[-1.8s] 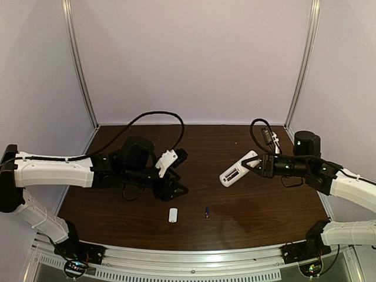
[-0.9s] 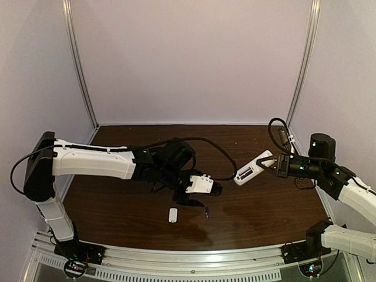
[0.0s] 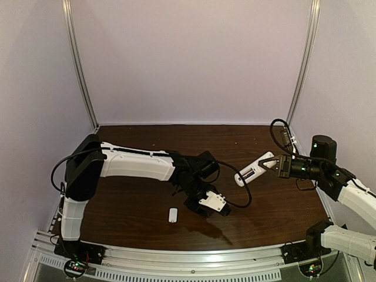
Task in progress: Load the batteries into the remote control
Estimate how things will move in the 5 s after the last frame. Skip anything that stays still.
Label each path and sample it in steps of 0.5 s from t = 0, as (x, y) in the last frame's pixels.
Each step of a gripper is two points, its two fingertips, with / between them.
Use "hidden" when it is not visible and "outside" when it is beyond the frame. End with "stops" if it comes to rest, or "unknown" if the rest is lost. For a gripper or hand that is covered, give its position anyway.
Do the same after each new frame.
white remote control: (255, 169) (255, 169) (255, 169) (254, 170) (252, 172) (248, 175) (242, 180) (232, 184) (225, 186) (224, 189) (224, 190)
purple battery: (207, 212) (207, 212) hidden hidden (199, 214) (204, 198) (209, 184) (211, 188) (212, 193) stops
robot's left gripper: (215, 206)/(207, 217) (209, 212)/(205, 218) (205, 212)/(202, 217) (197, 211)/(195, 216) (192, 217)/(191, 220) (193, 210)/(192, 213) (203, 186)/(203, 188) (204, 188)/(204, 190) (206, 196)/(206, 198) stops
robot's right gripper: (259, 163)/(260, 163) (259, 162)/(260, 163) (259, 163)/(260, 163) (259, 163)/(260, 163) (257, 167)/(258, 167) (256, 168)/(257, 168) (248, 173)/(248, 174) (233, 180)/(233, 181) (229, 179)/(230, 180) (229, 182)/(230, 183) (228, 184)/(229, 185)

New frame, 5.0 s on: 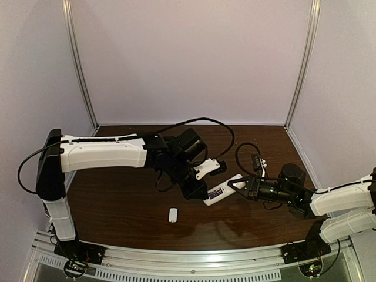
white remote control: (224, 190) (222, 192) (223, 189) (229, 187) (232, 191) (229, 194) (226, 197) (224, 201) (221, 206) (218, 210) (214, 213)
purple battery: (214, 194) (213, 196) (187, 218) (170, 233) (169, 233) (169, 233) (170, 233) (182, 221) (194, 211) (200, 213) (205, 215)
robot's left gripper: (205, 196)/(206, 198) (207, 196)/(208, 197) (205, 192)/(209, 200) (175, 194)/(180, 205) (161, 226)/(165, 236) (163, 230)/(166, 238) (167, 234)/(168, 237) (175, 227)/(176, 229) (191, 212)/(192, 213) (197, 213)/(198, 215) (199, 217)/(200, 219)
robot's right gripper: (228, 183)/(229, 185) (226, 185)/(227, 187) (227, 185)/(227, 186) (236, 180)/(237, 181) (237, 185)/(238, 186) (234, 186)/(234, 188) (232, 191)/(232, 192) (231, 192)/(231, 193) (226, 199)/(226, 201) (222, 202)/(223, 204) (218, 205)/(219, 207)

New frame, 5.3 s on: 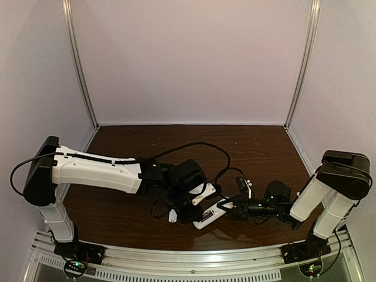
white remote control: (213, 214) (213, 214) (213, 214) (213, 213) (212, 214) (211, 215) (211, 216) (210, 217) (210, 219) stops
robot's left gripper: (200, 218)/(201, 219) (200, 217)/(201, 219) (198, 213)/(203, 221) (189, 196)/(191, 214) (193, 215)/(188, 229) (196, 222)/(192, 229) (197, 223)/(194, 228) (197, 223)/(196, 226) stops
robot's right gripper: (217, 205)/(218, 207) (217, 206)/(218, 208) (217, 206)/(218, 208) (218, 203)/(218, 206) (217, 204)/(217, 206) (215, 205)/(215, 207) (214, 206)/(214, 208) (213, 208)/(213, 210) (213, 210)/(213, 211) stops

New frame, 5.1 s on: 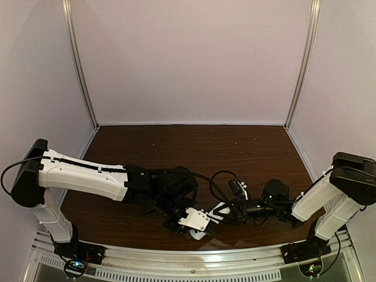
white remote control: (210, 221) (213, 213) (217, 206) (220, 200) (222, 200) (223, 199) (224, 198) (225, 198) (225, 197) (226, 199) (227, 202)
robot's left gripper: (198, 226)/(197, 229) (200, 223)/(197, 227) (198, 197)/(194, 216) (161, 185)/(169, 211) (157, 201)/(170, 213) (163, 213)/(177, 221) (167, 216)/(179, 223) (170, 216)/(179, 221) (174, 220)/(181, 229) (174, 220)/(181, 228) (172, 216)/(176, 221)
robot's right gripper: (213, 212)/(214, 214) (214, 210)/(214, 212) (217, 199)/(217, 201) (226, 191)/(226, 192) (227, 192)/(227, 193) (228, 191)/(228, 192) (229, 191)/(229, 192) (230, 190)/(230, 191) (230, 189)/(231, 190) (231, 190)/(232, 191) (232, 193)/(232, 195)

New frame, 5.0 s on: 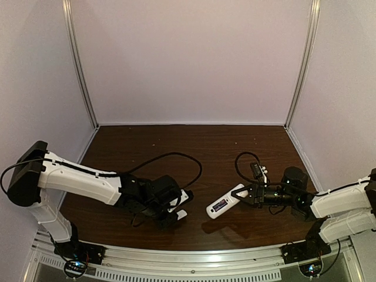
white remote control: (227, 202) (223, 203) (219, 205) stops
purple battery: (220, 204) (216, 206) (212, 207) hidden hidden hidden hidden hidden hidden hidden hidden
white battery cover: (180, 216) (196, 200) (206, 207) (208, 208) (211, 207) stops
robot's left gripper: (172, 216)/(176, 221) (186, 199)/(189, 206) (197, 206)/(199, 213) (198, 205)/(200, 212) (201, 207)/(202, 213) (202, 207)/(204, 213) (203, 207)/(205, 212) (203, 204)/(207, 216) (207, 200)/(212, 215) (209, 195)/(216, 210) (211, 196)/(217, 211)
robot's right gripper: (232, 193)/(232, 195) (228, 195)/(228, 197) (224, 197)/(224, 199) stops

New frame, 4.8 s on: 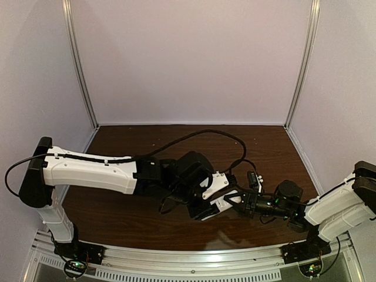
robot's left gripper: (211, 196)/(218, 212) (211, 196)/(217, 209) (212, 196)/(217, 207) (210, 193)/(217, 208) (199, 192)/(203, 208) (204, 198)/(209, 215) (207, 201)/(212, 216) (209, 205)/(212, 217) (210, 206)/(213, 217) (213, 205)/(216, 215) (213, 203)/(217, 212)

